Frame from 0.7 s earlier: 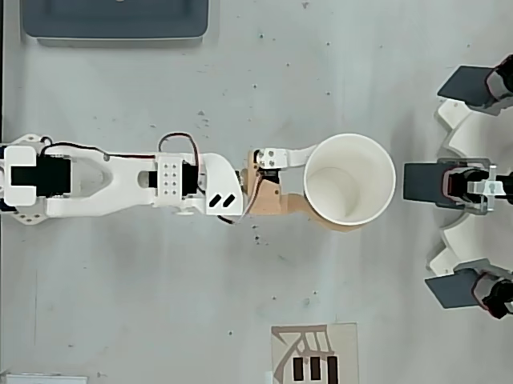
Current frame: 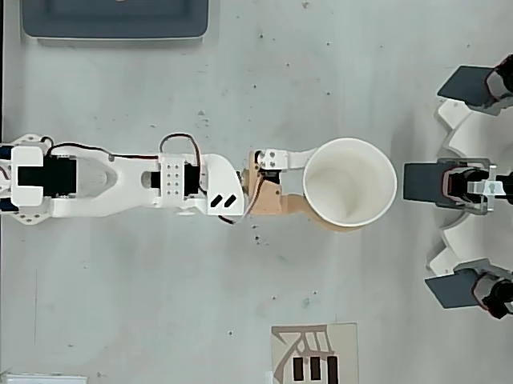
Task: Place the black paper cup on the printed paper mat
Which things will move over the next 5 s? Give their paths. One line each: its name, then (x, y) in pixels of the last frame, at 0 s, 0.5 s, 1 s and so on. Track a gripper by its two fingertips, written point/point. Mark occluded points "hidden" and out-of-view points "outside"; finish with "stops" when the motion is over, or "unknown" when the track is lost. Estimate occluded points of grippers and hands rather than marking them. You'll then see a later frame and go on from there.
black paper cup with white interior: (347, 183) (315, 184) (282, 184) (257, 206) (233, 234) (219, 267) (232, 309) (258, 355) (288, 377) (313, 382) (321, 382)
gripper: (345, 189)/(345, 186) (332, 189)/(332, 185) (288, 188)/(288, 185) (251, 192)/(251, 189) (235, 227)/(236, 223) (224, 270)/(226, 264) (239, 309)/(241, 304) (264, 360)/(267, 355) outside/(292, 382) outside outside

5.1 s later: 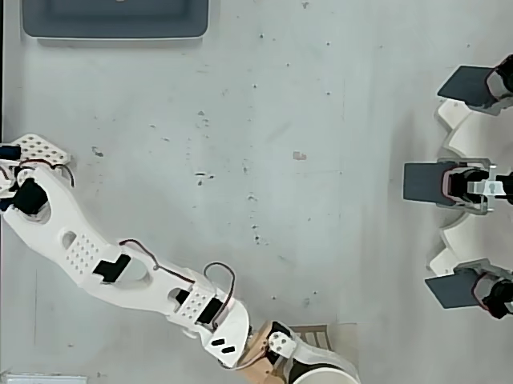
gripper: outside outside outside/(331, 375) (303, 382)/(331, 344) (275, 373)/(306, 331) (231, 358)/(263, 316) (228, 308)/(243, 279) (251, 228)/(255, 203) (291, 191)/(292, 166) (338, 188)/(338, 169) (353, 188)/(353, 178)

